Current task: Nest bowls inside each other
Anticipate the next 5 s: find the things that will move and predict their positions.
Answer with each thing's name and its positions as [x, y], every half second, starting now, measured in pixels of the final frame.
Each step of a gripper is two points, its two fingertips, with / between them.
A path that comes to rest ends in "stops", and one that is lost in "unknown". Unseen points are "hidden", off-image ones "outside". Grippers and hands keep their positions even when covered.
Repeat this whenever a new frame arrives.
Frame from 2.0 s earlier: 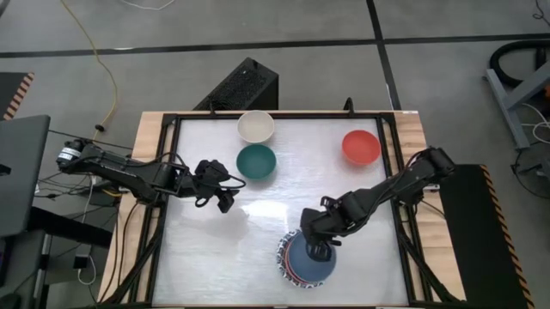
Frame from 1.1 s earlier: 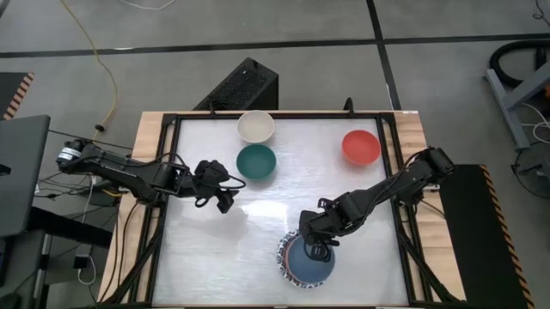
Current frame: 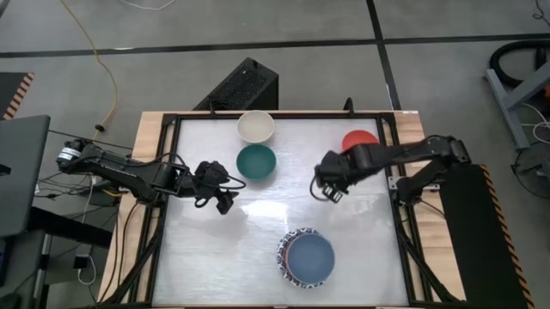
red bowl: [361, 148] [361, 148] [361, 148] [363, 146] [357, 137] [338, 129] [303, 153] [302, 207] [309, 235] [311, 247] [310, 251]
robot's right gripper: [339, 178]/[343, 172] [339, 163]/[349, 152] [340, 157]/[350, 149] [342, 156]/[350, 150] [347, 155]/[347, 154] [322, 137]/[322, 137] [302, 174]/[302, 174] [319, 228]/[319, 228] [329, 252]/[329, 252] [332, 260]/[331, 260] [331, 262]/[330, 261]

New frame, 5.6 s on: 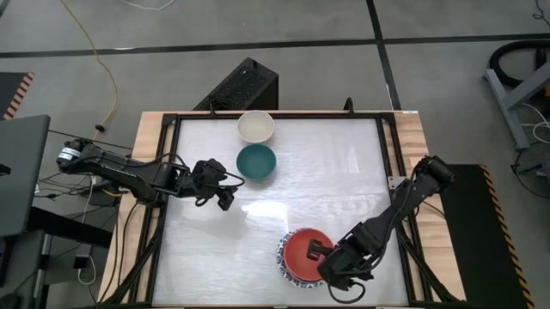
robot's right gripper: [330, 267]/[329, 267] [332, 269]/[328, 267] [334, 273]/[325, 266] [339, 277]/[326, 266] [336, 270]/[327, 259] [340, 279]/[339, 279] [336, 271]/[336, 271] [344, 272]/[343, 271] [337, 262]/[337, 261] [334, 262]/[334, 262] [326, 252]/[326, 252]

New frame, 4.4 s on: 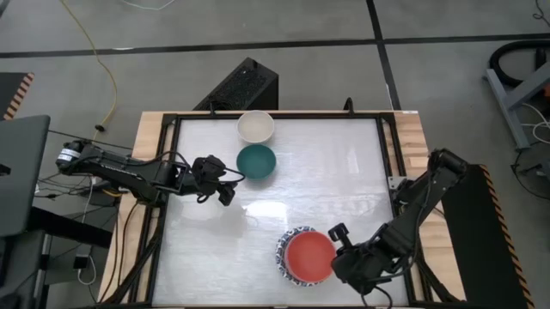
green bowl: [256, 162] [256, 162] [256, 162] [256, 162] [258, 162] [259, 162] [266, 164] [276, 166] [286, 168] [300, 205] [309, 236]
robot's right gripper: [335, 261]/[335, 260] [330, 259]/[330, 259] [313, 214]/[313, 213] [288, 176]/[288, 172] [272, 187]/[268, 175] [270, 181]/[267, 169] [271, 171]/[271, 169] [272, 170]/[272, 170] [286, 172]/[286, 172] [316, 225]/[315, 225] [331, 256]/[331, 256]

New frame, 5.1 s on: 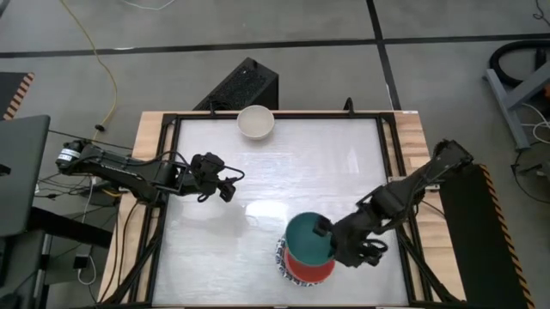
green bowl: [310, 239] [314, 246] [314, 251] [312, 254] stops
robot's right gripper: [332, 257]/[332, 257] [338, 260]/[338, 260] [336, 263]/[336, 263] [336, 265]/[336, 265] [334, 267]/[334, 267] [335, 267]/[331, 265] [337, 268]/[329, 263] [339, 267]/[328, 259] [339, 266]/[337, 264] stops

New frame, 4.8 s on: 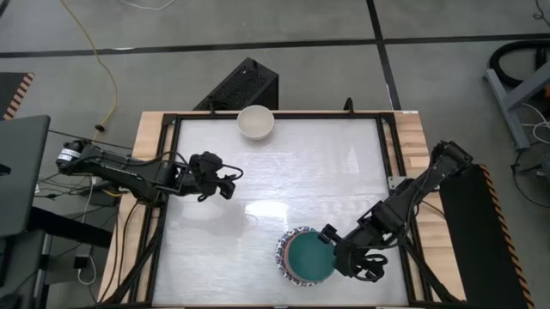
white bowl: [256, 122] [256, 122] [256, 122] [256, 122] [256, 122] [256, 122] [256, 122] [266, 119] [271, 130] [300, 175] [313, 228]
robot's left gripper: [225, 166]/[236, 175] [225, 166]/[236, 175] [226, 171]/[237, 179] [222, 163]/[233, 170] [218, 162]/[229, 169] [213, 163]/[225, 170] stops
robot's right gripper: [337, 266]/[337, 266] [329, 260]/[329, 259] [303, 196]/[303, 196] [281, 138]/[282, 136] [262, 146]/[264, 134] [255, 142]/[258, 130] [256, 143]/[258, 134] [261, 138]/[261, 137] [269, 151]/[269, 150] [312, 196]/[311, 196] [338, 248]/[337, 248]

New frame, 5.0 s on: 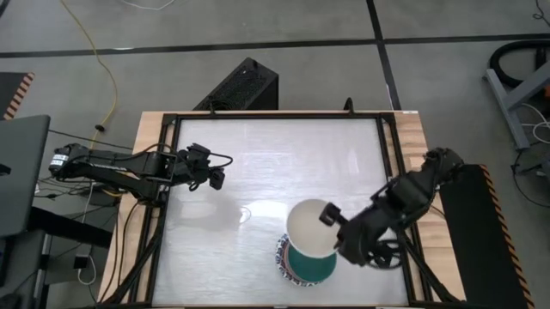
white bowl: [313, 228] [313, 250] [311, 251] [312, 253] [313, 255] [314, 256] [315, 256] [315, 251] [312, 252] stops
robot's right gripper: [338, 248]/[337, 248] [339, 267]/[338, 267] [335, 272]/[335, 272] [336, 276]/[336, 275] [334, 276]/[334, 276] [336, 276]/[335, 275] [338, 274]/[338, 274] [335, 270]/[335, 270] [333, 269]/[333, 268] stops

